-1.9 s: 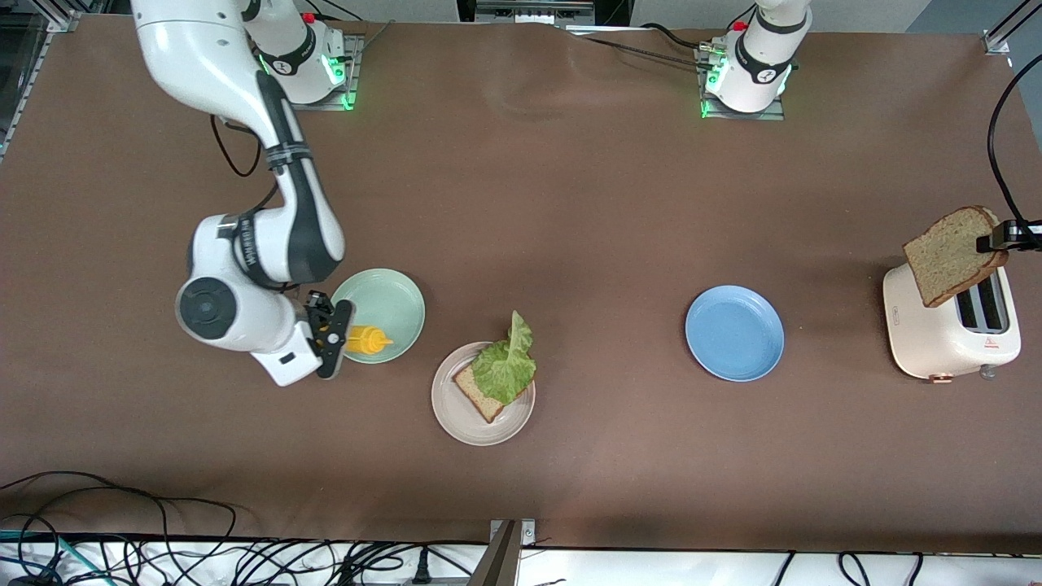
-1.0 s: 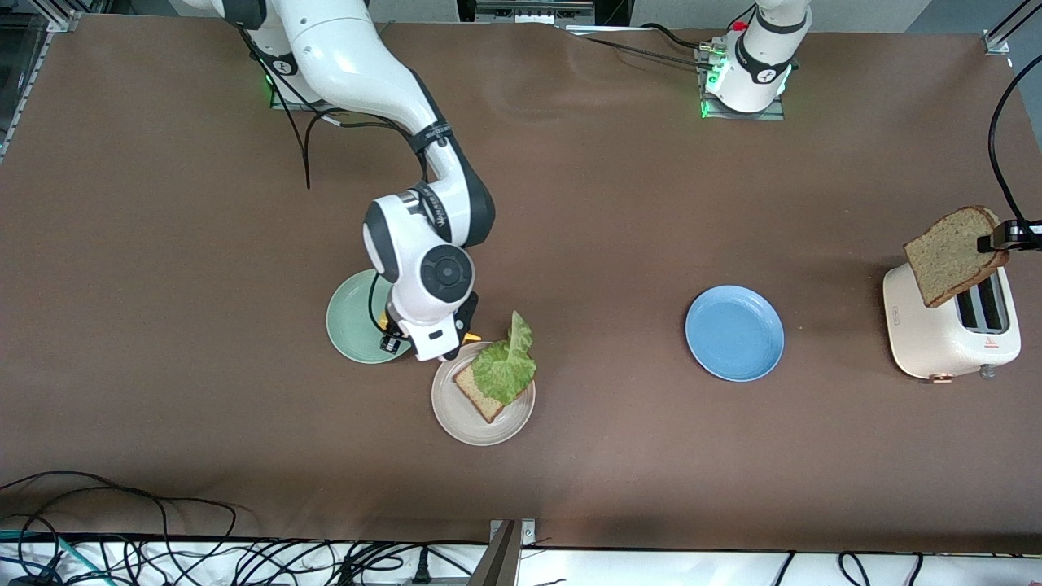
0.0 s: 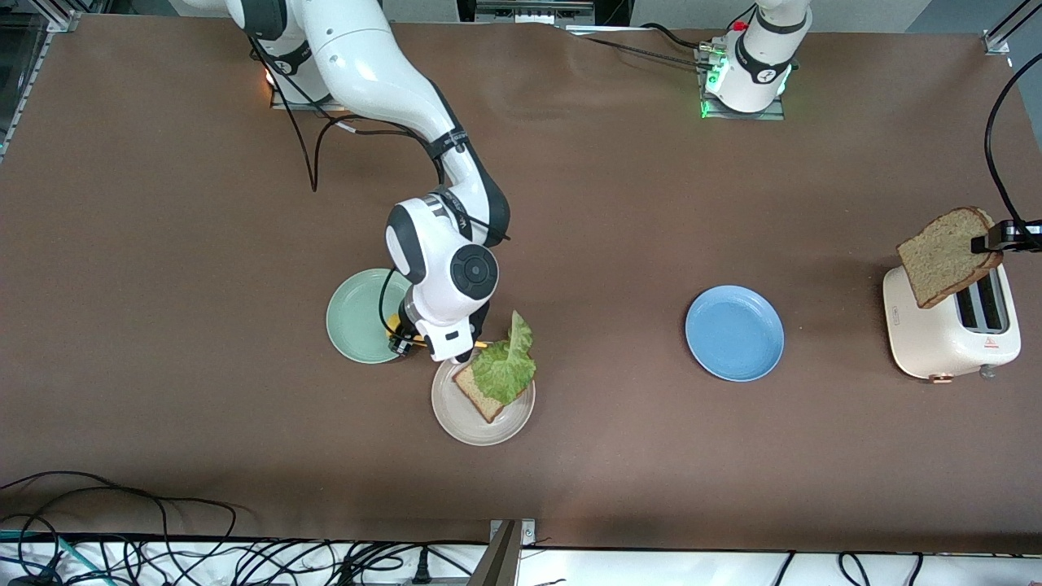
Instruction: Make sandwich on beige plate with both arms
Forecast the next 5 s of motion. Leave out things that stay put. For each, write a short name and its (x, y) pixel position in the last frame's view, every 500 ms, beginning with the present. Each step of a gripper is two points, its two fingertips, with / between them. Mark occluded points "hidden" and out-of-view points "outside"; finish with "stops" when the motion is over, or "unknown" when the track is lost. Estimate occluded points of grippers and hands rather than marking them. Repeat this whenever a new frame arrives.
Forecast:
yellow mustard bottle: (427, 335) (401, 343) (375, 350) (332, 353) (266, 339) (264, 329) (272, 327) (277, 327) stops
slice of bread: (948, 256) (892, 271) (836, 287) (755, 313) (612, 352) (522, 372) (494, 378) stops
robot's left gripper: (975, 245)/(980, 246) (963, 247)/(969, 247) (920, 256)/(925, 257) (769, 302)/(774, 300) (626, 342)/(629, 340) (526, 366)/(529, 364) (502, 360)/(505, 358) (505, 360)/(508, 357) (498, 370)/(520, 355) (520, 395)/(549, 373) (594, 377)/(628, 352)
robot's right gripper: (394, 339)/(403, 320) (379, 354)/(388, 334) (340, 357)/(351, 335) (316, 355)/(323, 332) (268, 344)/(268, 321) (279, 335)/(276, 314) (299, 337)/(296, 317) (311, 342)/(308, 322) (301, 354)/(297, 317) (270, 352)/(267, 310) (198, 349)/(198, 303)

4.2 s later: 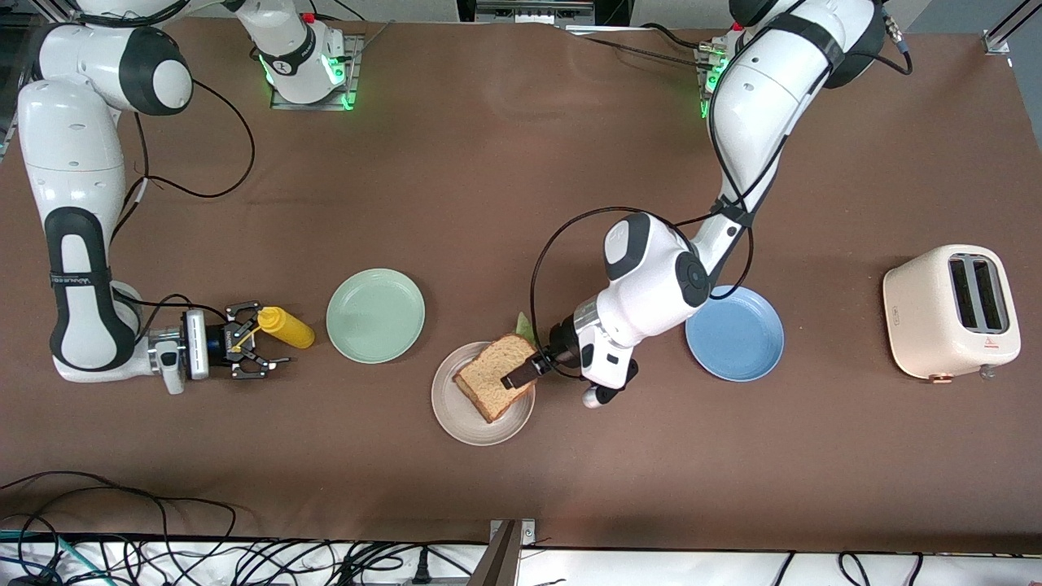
robot's left gripper: (504, 381)/(533, 360) (542, 399)/(572, 375) (663, 351)/(701, 325) (791, 291)/(844, 278) (865, 293)/(919, 283) (877, 300)/(933, 292) (872, 297)/(929, 289) (873, 298)/(930, 289) (879, 298)/(936, 289) stops
robot's right gripper: (290, 355)/(286, 314) (243, 350)/(240, 308) (160, 349)/(166, 301) (89, 329)/(127, 286) (114, 294)/(168, 278) (130, 286)/(186, 277) (102, 277)/(163, 268) (74, 259)/(140, 250) (71, 266)/(137, 258) (83, 253)/(147, 245) (107, 241)/(170, 233)

